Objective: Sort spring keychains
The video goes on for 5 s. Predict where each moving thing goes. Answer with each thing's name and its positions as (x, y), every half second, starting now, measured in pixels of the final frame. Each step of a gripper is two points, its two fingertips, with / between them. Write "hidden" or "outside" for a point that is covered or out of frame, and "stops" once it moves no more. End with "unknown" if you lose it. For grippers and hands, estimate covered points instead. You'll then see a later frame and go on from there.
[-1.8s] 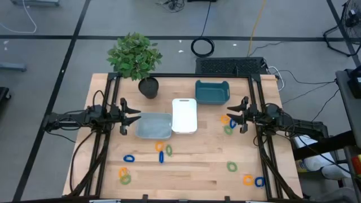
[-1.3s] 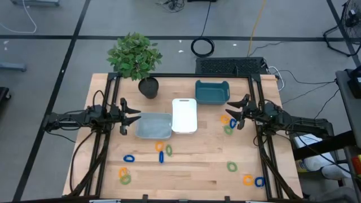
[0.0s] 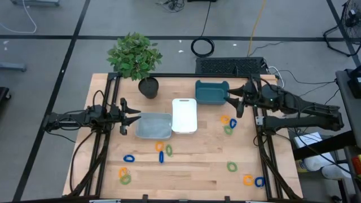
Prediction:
robot's right gripper: (223, 97)/(226, 91) (226, 103)/(228, 96) (233, 112)/(235, 105) (236, 128)/(236, 121) (235, 132)/(235, 125) (234, 136)/(234, 129) (231, 138)/(232, 131) (229, 137)/(229, 131) (229, 136)/(229, 133) (228, 135)/(228, 135) (227, 132)/(227, 132)

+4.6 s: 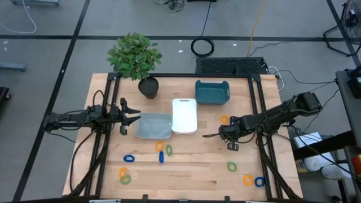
robot's right gripper: (228, 135)/(228, 135) (228, 132)/(228, 132) (234, 127)/(234, 127) (237, 131)/(237, 131) (235, 124)/(235, 124) (228, 112)/(228, 112) (224, 97)/(224, 97) (221, 87)/(221, 87) (218, 90)/(218, 90) (216, 94)/(216, 94) (216, 96)/(217, 92)

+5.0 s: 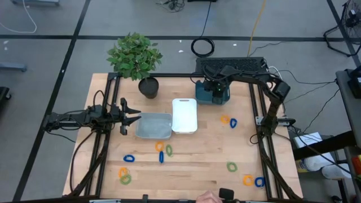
robot's right gripper: (216, 96)/(217, 92) (216, 93)/(217, 87) (206, 88)/(208, 82) (201, 93)/(204, 87) (208, 113)/(210, 106) (217, 131)/(219, 125) (227, 149)/(230, 144) (230, 163)/(233, 159) (232, 168)/(235, 163) (233, 167)/(236, 162) (235, 165)/(235, 165)

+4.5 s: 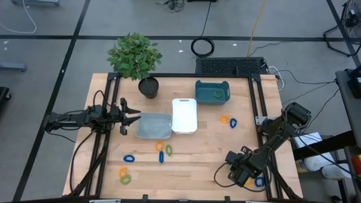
green spring keychain: (232, 166) hidden hidden hidden hidden hidden hidden (214, 84) (215, 83) (214, 86) hidden
robot's right gripper: (233, 167)/(236, 162) (235, 165)/(235, 165) (232, 161)/(232, 160) (229, 148)/(229, 148) (222, 133)/(222, 133) (221, 112)/(221, 112) (219, 95)/(219, 95) (213, 81)/(213, 81) (216, 79)/(216, 79) (214, 86)/(214, 86) (214, 91)/(214, 91)

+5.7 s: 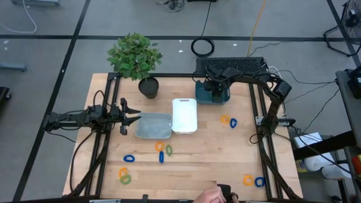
robot's right gripper: (213, 94)/(214, 90) (213, 91)/(213, 85) (214, 86)/(216, 79) (212, 89)/(215, 82) (213, 110)/(215, 103) (223, 139)/(224, 131) (233, 163)/(236, 155) (235, 177)/(240, 170) (237, 183)/(243, 178) (242, 187)/(248, 182) (242, 184)/(249, 179)

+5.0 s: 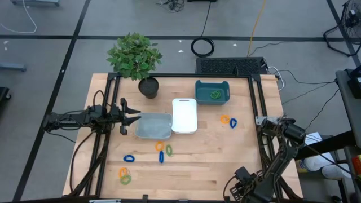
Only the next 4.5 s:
robot's right gripper: (242, 184)/(249, 179) (241, 183)/(247, 179) (243, 181)/(243, 181) (241, 172)/(241, 172) (234, 152)/(234, 152) (231, 131)/(231, 131) (226, 121)/(226, 121) (214, 120)/(214, 120) (195, 115)/(195, 115) (186, 117)/(186, 117)

